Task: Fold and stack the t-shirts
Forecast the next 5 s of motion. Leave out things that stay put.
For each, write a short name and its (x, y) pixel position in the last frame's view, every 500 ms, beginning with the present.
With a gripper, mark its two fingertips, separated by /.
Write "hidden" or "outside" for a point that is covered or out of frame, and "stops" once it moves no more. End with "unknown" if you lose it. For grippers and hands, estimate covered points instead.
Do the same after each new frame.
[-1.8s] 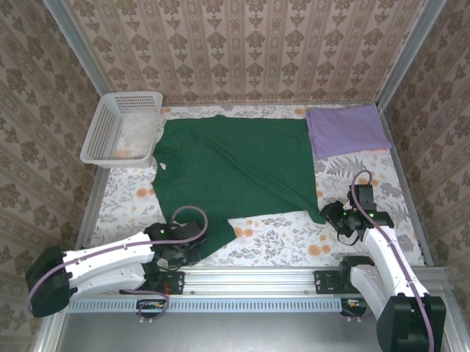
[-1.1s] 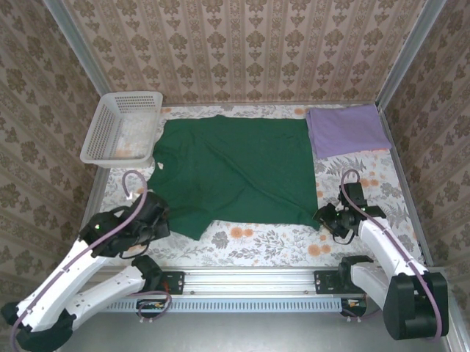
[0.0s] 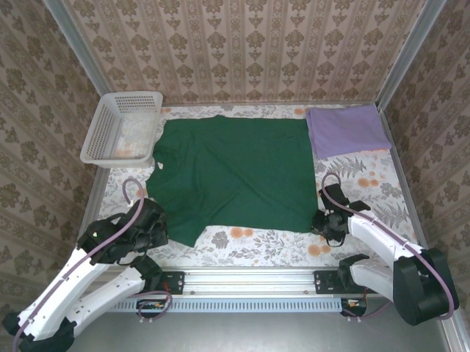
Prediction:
green t-shirt: (230, 177) (230, 177) (230, 177) (231, 171) (234, 160) (234, 159) (234, 159) (234, 159) (234, 165) (236, 171) (236, 171)
robot's left gripper: (162, 233)/(162, 233) (163, 237)/(163, 237) (162, 242)/(162, 242) (167, 198)/(167, 198) (172, 150)/(172, 150) (160, 139)/(172, 131) (183, 174)/(188, 172) (169, 187)/(175, 183) (166, 198)/(173, 193) (164, 208)/(172, 203) (171, 205)/(181, 198)
robot's right gripper: (314, 230)/(319, 233) (316, 230)/(317, 230) (321, 226)/(322, 226) (312, 197)/(312, 197) (314, 176)/(315, 176) (314, 167)/(324, 173) (303, 186)/(308, 190) (302, 188)/(308, 193) (304, 193)/(311, 199) (309, 208)/(319, 215) (308, 206)/(314, 211)

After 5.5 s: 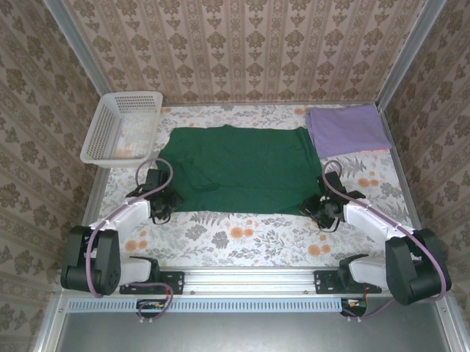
green t-shirt: (236, 171) (236, 171) (236, 174) (234, 186) (233, 193) stops
robot's left gripper: (169, 209)/(177, 201) (169, 203)/(169, 203) (167, 209)/(167, 209) (164, 224)/(164, 224) (159, 232)/(159, 232) (152, 227)/(163, 216) (177, 214)/(188, 204) (180, 216)/(190, 209) (183, 215)/(187, 211) (188, 212)/(188, 212) (206, 197)/(206, 197)
robot's right gripper: (302, 211)/(312, 219) (309, 215)/(316, 221) (314, 219)/(315, 220) (315, 229)/(315, 230) (313, 237)/(314, 237) (311, 227)/(320, 235) (270, 202)/(281, 205) (266, 200)/(277, 202) stops

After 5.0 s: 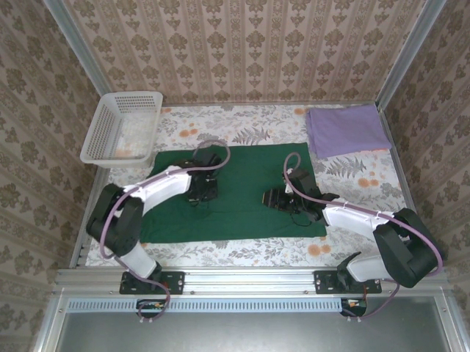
green t-shirt: (233, 194) (233, 194) (233, 194) (233, 194) (233, 194) (233, 194) (233, 194) (233, 194) (234, 196) (232, 201) (231, 206)
robot's left gripper: (206, 197)/(206, 197) (208, 184)/(218, 186) (176, 140)/(194, 134) (181, 147)/(199, 144) (172, 143)/(189, 141) (171, 150)/(187, 148) (169, 153)/(187, 151) (176, 156)/(180, 155) (179, 157)/(181, 157) (166, 198)/(176, 197) (159, 175)/(173, 169)
robot's right gripper: (265, 199)/(276, 201) (265, 199)/(276, 202) (288, 172)/(303, 179) (301, 136)/(312, 141) (298, 142)/(306, 144) (299, 142)/(308, 144) (301, 144)/(304, 145) (300, 146)/(301, 146) (303, 152)/(304, 152) (309, 186)/(310, 186) (304, 206)/(304, 206)

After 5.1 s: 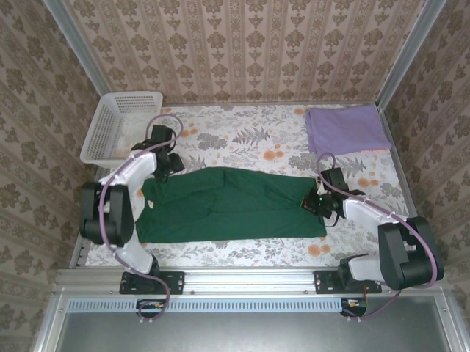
robot's left gripper: (164, 173)/(176, 168) (173, 175)/(182, 171) (180, 177)/(189, 173) (183, 174)/(191, 172) (183, 177)/(186, 176) (183, 173)/(185, 173) (165, 185)/(174, 182) (173, 184)/(175, 183) (177, 181)/(177, 181) (182, 193)/(193, 195) (152, 189)/(169, 182)

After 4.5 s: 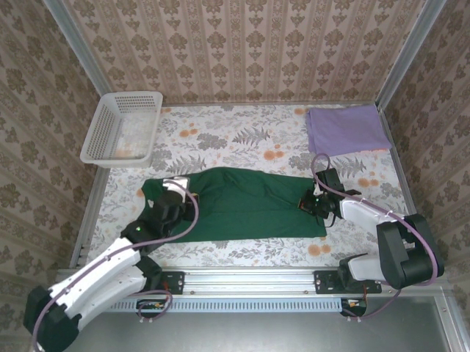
robot's left gripper: (182, 193)/(193, 195) (152, 189)/(169, 182) (178, 191)/(190, 182) (206, 190)/(207, 190) (179, 198)/(196, 201) (216, 203)/(228, 205) (228, 211)/(238, 215) (224, 214)/(233, 219) (226, 217)/(230, 219) (228, 217)/(228, 217) (222, 199)/(222, 199)

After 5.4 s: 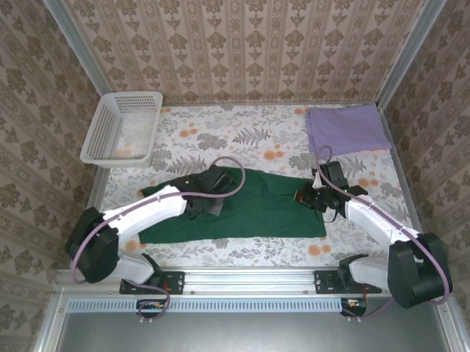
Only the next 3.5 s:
green t-shirt: (231, 207) (231, 208) (231, 208) (242, 210) (252, 210) (263, 210) (263, 202) (262, 194)
robot's left gripper: (213, 203)/(213, 203) (209, 228)/(209, 228) (225, 225)/(225, 225) (240, 227)/(240, 227) (249, 228)/(249, 228) (240, 206)/(240, 206) (208, 142)/(208, 142) (198, 128)/(198, 128)
robot's right gripper: (296, 198)/(296, 199) (291, 219)/(291, 220) (290, 212)/(291, 212) (305, 209)/(305, 210) (331, 214)/(332, 215) (337, 208)/(337, 209) (329, 152)/(329, 152) (326, 138)/(327, 139)

